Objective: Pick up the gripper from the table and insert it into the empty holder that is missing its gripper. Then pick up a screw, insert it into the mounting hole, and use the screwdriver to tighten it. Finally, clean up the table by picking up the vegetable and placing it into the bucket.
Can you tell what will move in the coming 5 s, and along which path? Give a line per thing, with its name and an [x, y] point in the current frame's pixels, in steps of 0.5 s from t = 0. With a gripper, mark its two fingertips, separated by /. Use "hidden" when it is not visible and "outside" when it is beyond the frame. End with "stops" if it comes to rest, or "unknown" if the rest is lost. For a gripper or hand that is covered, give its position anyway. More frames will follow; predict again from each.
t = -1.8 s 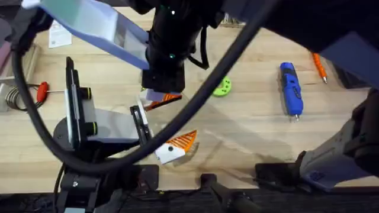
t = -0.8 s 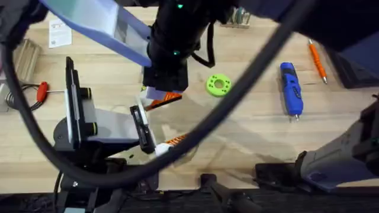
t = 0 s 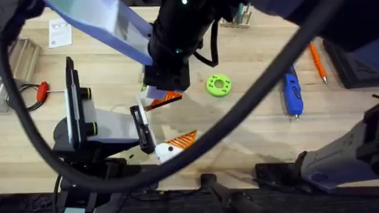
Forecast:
right gripper: [152, 98]/[153, 94] [152, 98]/[153, 95] [152, 98]/[153, 95] [152, 98]/[153, 95] [152, 98]/[153, 95] [152, 99]/[153, 95] [152, 99]/[153, 95] [152, 99]/[153, 95] [151, 99]/[153, 96] [152, 106]/[154, 90] [167, 100]/[171, 65]

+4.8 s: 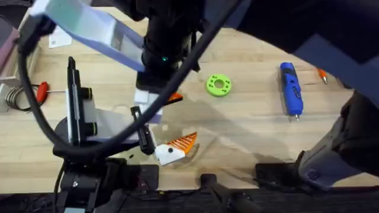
small black screw: hidden hidden [153, 97] [154, 100] [155, 103] [156, 106] [159, 115] stops
orange and white gripper finger: [160, 99] [160, 99] [160, 99] [161, 101] [162, 105] [163, 108] [166, 115] stops
left gripper: [183, 98]/[197, 132] [183, 98]/[197, 132] [183, 98]/[197, 132] [184, 101]/[196, 129] [185, 104]/[194, 125] [186, 106]/[192, 122] [189, 113]/[189, 115] stops
right gripper: [150, 115]/[155, 79] [192, 77]/[197, 43] [234, 38]/[239, 7] [247, 33]/[253, 2] [252, 36]/[259, 5] [256, 40]/[266, 8] [258, 46]/[299, 41] [279, 56]/[314, 57] [272, 76]/[303, 79] [273, 81]/[304, 84] [273, 84]/[303, 87]

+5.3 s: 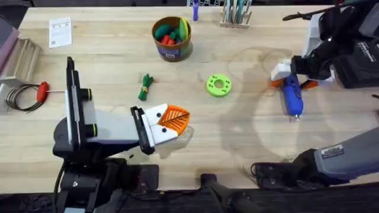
blue electric screwdriver: [291, 90] [291, 89] [285, 53] [280, 17] [254, 6] [216, 11] [178, 17] [164, 35] [156, 45] [149, 51] [145, 56]
right gripper: [272, 85]/[301, 88] [282, 84]/[298, 86] outside outside outside outside [166, 0]/[172, 0] [153, 21]/[150, 2] [145, 46]/[135, 21] [141, 69]/[126, 40] [138, 77]/[123, 48]

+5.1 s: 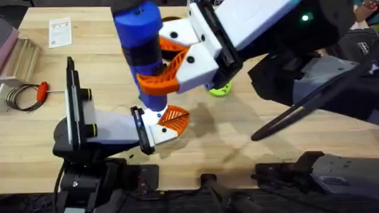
blue electric screwdriver: [144, 57] [140, 60] [140, 60] [140, 59] [138, 61] [138, 61] [138, 62] [139, 63] [139, 64] [140, 65] [152, 50]
right gripper: [137, 78]/[123, 49] [134, 83]/[124, 51] [134, 83]/[124, 51] [134, 82]/[124, 51] [131, 80]/[123, 51] [131, 80]/[123, 51] [132, 81]/[123, 53] [132, 82]/[124, 54] [133, 84]/[124, 55] [133, 85]/[125, 55] [143, 69]/[129, 34]

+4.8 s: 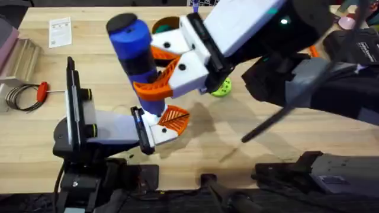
blue electric screwdriver: [140, 65] [175, 31] [227, 9] [271, 46] [278, 71] [278, 79] stops
small black screw: [159, 115] [159, 115] [159, 115] [159, 115] [159, 115] [156, 106] [146, 96] [132, 83] hidden hidden hidden
orange and white gripper finger: [166, 115] [166, 115] [166, 115] [166, 115] [166, 115] [163, 107] [154, 97] [139, 85] [107, 50] hidden [124, 77]
left gripper: [189, 113]/[189, 115] [189, 113]/[189, 115] [189, 113]/[189, 115] [189, 113]/[189, 115] [189, 113]/[189, 115] [186, 106]/[193, 123] [177, 94]/[192, 118] [163, 79]/[187, 105] [128, 46]/[164, 57] [118, 64]/[148, 76] [128, 80]/[158, 88]
right gripper: [133, 85]/[125, 56] [152, 53]/[133, 13] outside [255, 55]/[266, 34] [266, 78]/[271, 65] [267, 88]/[274, 68] [269, 69]/[284, 45] [273, 29]/[299, 6] [282, 54]/[308, 41] [274, 73]/[298, 61] [274, 73]/[298, 60]

